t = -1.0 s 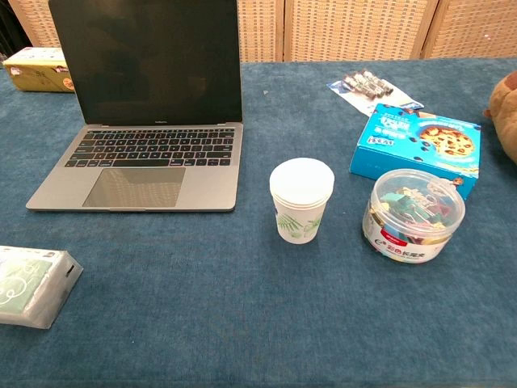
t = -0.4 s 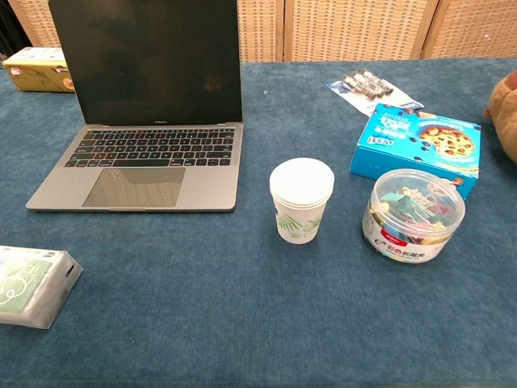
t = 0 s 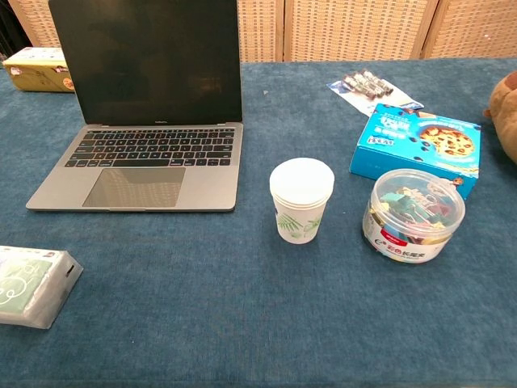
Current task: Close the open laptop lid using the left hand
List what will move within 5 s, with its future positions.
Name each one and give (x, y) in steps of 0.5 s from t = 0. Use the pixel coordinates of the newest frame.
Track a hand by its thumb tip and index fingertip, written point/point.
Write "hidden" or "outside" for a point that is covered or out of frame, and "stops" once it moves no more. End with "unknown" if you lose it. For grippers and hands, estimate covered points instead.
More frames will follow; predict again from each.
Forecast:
left robot hand: outside outside outside outside (70, 15)/(67, 0) (116, 16)/(113, 0) (124, 27)/(119, 0) (130, 40)/(125, 0) (134, 33)/(127, 0) (137, 23)/(128, 0) (140, 13)/(131, 3)

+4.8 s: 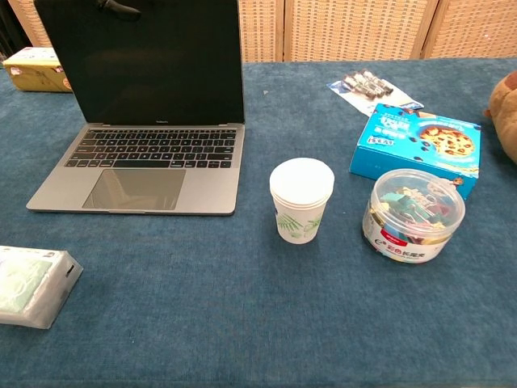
gray laptop: (145, 112) (144, 113) (142, 118) (140, 125) (138, 138) (138, 153) (139, 165) (141, 168) stops
left robot hand: (140, 13)/(130, 0) (140, 14)/(132, 6) (141, 23)/(134, 19) (138, 39)/(133, 37) (133, 64)/(130, 62) (129, 92)/(128, 90) (123, 131)/(124, 126) (120, 174)/(120, 165) (115, 185)/(115, 173) (116, 156)/(118, 143) outside

